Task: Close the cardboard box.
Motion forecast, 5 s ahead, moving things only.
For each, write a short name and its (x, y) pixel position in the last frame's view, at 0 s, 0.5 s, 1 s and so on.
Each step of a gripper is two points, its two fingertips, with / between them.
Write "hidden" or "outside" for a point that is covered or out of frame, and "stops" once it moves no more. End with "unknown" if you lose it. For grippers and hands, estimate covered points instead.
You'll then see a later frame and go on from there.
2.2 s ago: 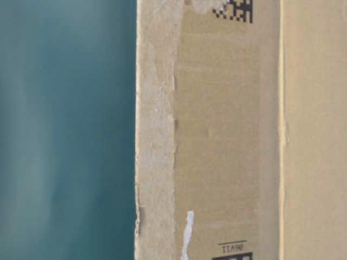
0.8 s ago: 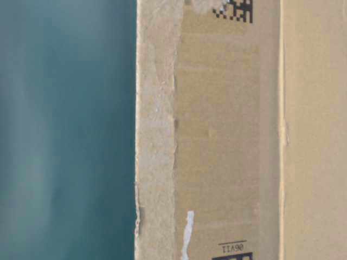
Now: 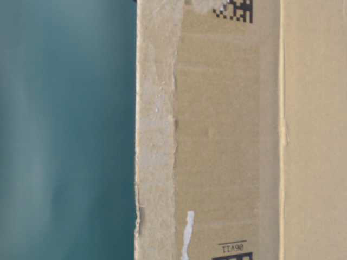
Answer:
cardboard box: (260, 130) (260, 130) (260, 130) (260, 130) (260, 130) (260, 130) (260, 130) (260, 130) (260, 130) (264, 130) (270, 131)
left gripper: outside outside (214, 217)/(216, 219) (223, 151)/(225, 154) (229, 119)/(232, 121) (235, 101)/(237, 104) (237, 93)/(239, 95) (236, 92)/(238, 94) (234, 91)/(236, 94) (233, 91)/(235, 94) (219, 95)/(221, 98)
right gripper: outside (209, 43)/(211, 41) (223, 65)/(226, 62) (225, 70)/(228, 67) (210, 67)/(212, 64) (190, 62)/(193, 59) outside outside outside (188, 13)/(193, 11) (228, 37)/(233, 34)

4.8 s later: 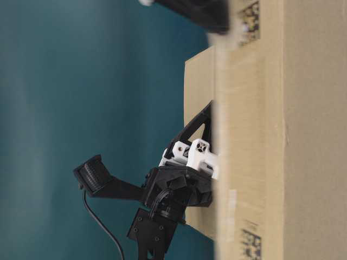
cardboard box: (271, 131) (269, 132) (268, 132) (268, 132) (267, 132) (265, 132) (263, 132) (271, 132) (284, 132) stops
left gripper: (233, 91)/(235, 94) (192, 102)/(195, 105) (146, 117)/(149, 120) (148, 137)/(150, 141) (168, 149)/(169, 152) (158, 152)/(159, 156) (159, 166)/(160, 170) (193, 190)/(194, 195) (227, 196)/(229, 199) stops
right gripper: (223, 34)/(228, 31) (237, 44)/(243, 40) (242, 48)/(249, 44) (242, 49)/(248, 45) (241, 50)/(247, 46) (240, 50)/(247, 46) (237, 52)/(244, 48) (234, 54)/(241, 50) (229, 57)/(236, 53) (226, 60)/(231, 56) (227, 57)/(232, 53)

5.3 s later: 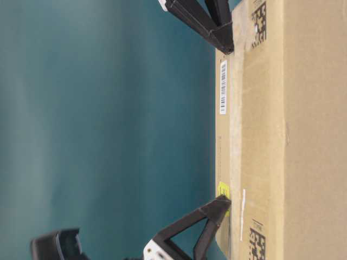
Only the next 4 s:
left gripper: (226, 196)/(230, 201) (187, 222)/(198, 226) (224, 227)/(233, 231) (225, 227)/(235, 231) stops
right gripper: (227, 55)/(233, 51) (227, 54)/(233, 51) (227, 55)/(233, 51) (227, 54)/(234, 50) (228, 54)/(235, 50) (227, 50)/(235, 45) (226, 45)/(235, 40) stops

